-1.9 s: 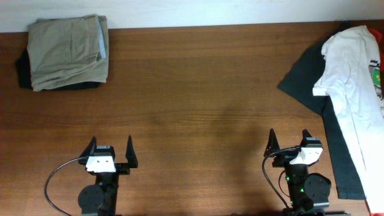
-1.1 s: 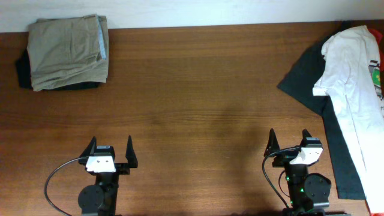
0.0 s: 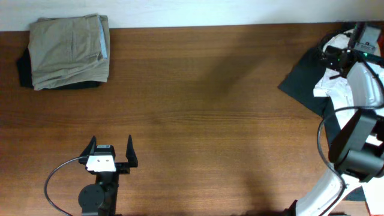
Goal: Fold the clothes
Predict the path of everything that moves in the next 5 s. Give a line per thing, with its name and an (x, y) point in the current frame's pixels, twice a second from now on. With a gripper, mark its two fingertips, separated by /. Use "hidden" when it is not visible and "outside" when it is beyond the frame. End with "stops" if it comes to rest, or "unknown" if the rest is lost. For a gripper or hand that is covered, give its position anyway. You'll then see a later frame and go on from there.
white T-shirt with robot print: (359, 105) (359, 105) (310, 110) (262, 116) (223, 120) (223, 120) (223, 120) (223, 120) (223, 120) (169, 123) (165, 123)
robot's left gripper: (95, 138)/(128, 137) (95, 138)/(128, 137) (95, 138)/(128, 137) (95, 138)/(128, 137) (95, 138)/(128, 137) (103, 130)/(138, 137) (103, 109)/(128, 98) (103, 127)/(117, 111) (113, 117)/(119, 112) (52, 120)/(52, 120) (50, 130)/(50, 130)
robot's right gripper: (327, 57)/(355, 66) (326, 79)/(338, 84) (334, 78)/(334, 79) (265, 19)/(265, 19) (186, 57)/(211, 53) (295, 40)/(318, 53) (295, 40)/(318, 53) (295, 40)/(318, 53) (295, 40)/(318, 53) (296, 38)/(318, 52) (230, 127)/(254, 125)

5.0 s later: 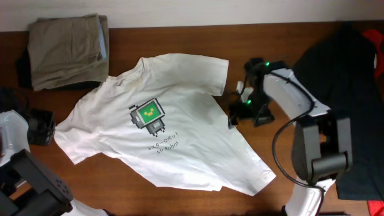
white T-shirt with robot print: (165, 123) (165, 123) (183, 90) (183, 90) (182, 90) (173, 94) (172, 95) (173, 95) (167, 107) (152, 130) (136, 154)
robot's left gripper: (50, 130)/(50, 130) (52, 131)/(52, 131) (68, 126)/(68, 126) (79, 119)/(79, 119) (78, 120)/(78, 120) (58, 108)/(58, 108) (82, 126)/(82, 126) (81, 124)/(81, 124) (81, 124)/(81, 124) (81, 126)/(81, 126) (36, 139)/(36, 139)
robot's right gripper: (230, 127)/(254, 125) (236, 138)/(237, 138) (251, 36)/(275, 40) (222, 119)/(242, 123) (228, 124)/(228, 124) (249, 90)/(250, 91) (232, 91)/(252, 100) (227, 106)/(238, 109) (242, 106)/(245, 107) (243, 105)/(243, 105) (294, 108)/(298, 108)

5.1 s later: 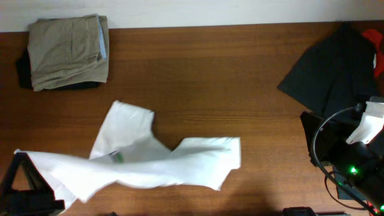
white T-shirt with robot print: (133, 159) (131, 164) (130, 165) (130, 165) (130, 165) (129, 160) (134, 143) (144, 142) (144, 142) (146, 140) (151, 133)
robot's left gripper: (27, 154)/(27, 154) (49, 120)/(49, 120) (55, 114)/(55, 114) (55, 112)/(55, 112) (54, 112)/(54, 112) (53, 110)/(53, 110) (40, 109)/(40, 109) (66, 113)/(66, 113) (65, 111)/(65, 111) (65, 111)/(65, 111) (49, 112)/(49, 112)
robot's right gripper: (302, 113)/(307, 113) (228, 146)/(234, 145) (185, 187)/(210, 189) (199, 185)/(204, 186) (196, 178)/(207, 179) (201, 172)/(201, 172) (228, 117)/(229, 117) (229, 134)/(232, 135) (229, 139)/(239, 141) (231, 136)/(231, 137) (264, 97)/(264, 97)

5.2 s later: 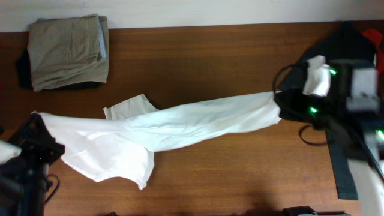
white T-shirt with robot print: (153, 131) (177, 114) (189, 109) (201, 105) (208, 101) (200, 101) (192, 101) stops
robot's left gripper: (40, 115)/(40, 115) (30, 17)/(30, 17) (143, 49)/(164, 40) (108, 63)/(140, 55) (149, 98)/(149, 98) (128, 99)/(128, 99) (99, 90)/(101, 89) (63, 110)/(96, 91) (111, 175)/(135, 158) (132, 159)/(132, 159) (124, 138)/(124, 138)
robot's right gripper: (276, 97)/(276, 97) (318, 30)/(318, 30) (268, 43)/(292, 56) (290, 55)/(319, 71) (277, 100)/(277, 101) (273, 115)/(273, 115) (286, 107)/(287, 107) (278, 91)/(307, 104) (279, 84)/(307, 96) (278, 84)/(307, 96) (262, 128)/(287, 141)

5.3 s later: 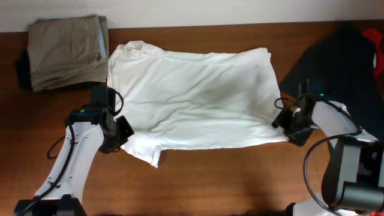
white T-shirt with robot print: (192, 100) (192, 100) (192, 92) (189, 83) (189, 82) (189, 82) (191, 83) (196, 87) (193, 90) (180, 99) (180, 99)
robot's left gripper: (123, 138)/(123, 138) (122, 137)/(122, 137) (114, 117)/(114, 117) (118, 87)/(118, 87) (109, 80)/(115, 77) (120, 113)/(126, 111) (101, 113)/(105, 111) (115, 95)/(115, 95) (125, 106)/(125, 106) (93, 120)/(93, 120) (94, 120)/(94, 120)
robot's right gripper: (273, 129)/(288, 141) (283, 140)/(283, 141) (284, 123)/(284, 123) (271, 85)/(271, 85) (275, 81)/(284, 89) (249, 90)/(251, 91) (261, 104)/(262, 105) (275, 109)/(275, 109) (275, 109)/(275, 109) (272, 102)/(274, 104) (268, 97)/(274, 101)

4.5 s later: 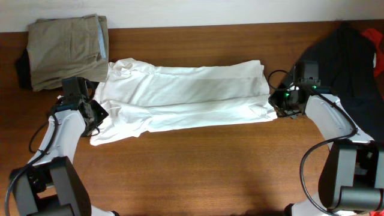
robot's left gripper: (93, 120)/(93, 120) (94, 120)/(94, 120) (94, 120)/(94, 120) (117, 121)/(130, 114) (124, 126)/(135, 120) (130, 94)/(130, 94) (124, 95)/(130, 91) (137, 107)/(137, 107) (136, 80)/(137, 79) (126, 92)/(132, 90) (131, 119)/(131, 119)
robot's right gripper: (272, 102)/(274, 104) (268, 97)/(274, 101) (271, 84)/(271, 85) (253, 61)/(272, 73) (246, 64)/(265, 77) (247, 64)/(266, 76) (245, 65)/(262, 75) (236, 67)/(252, 75) (237, 67)/(254, 75) (246, 76)/(249, 78) (248, 105)/(249, 105)

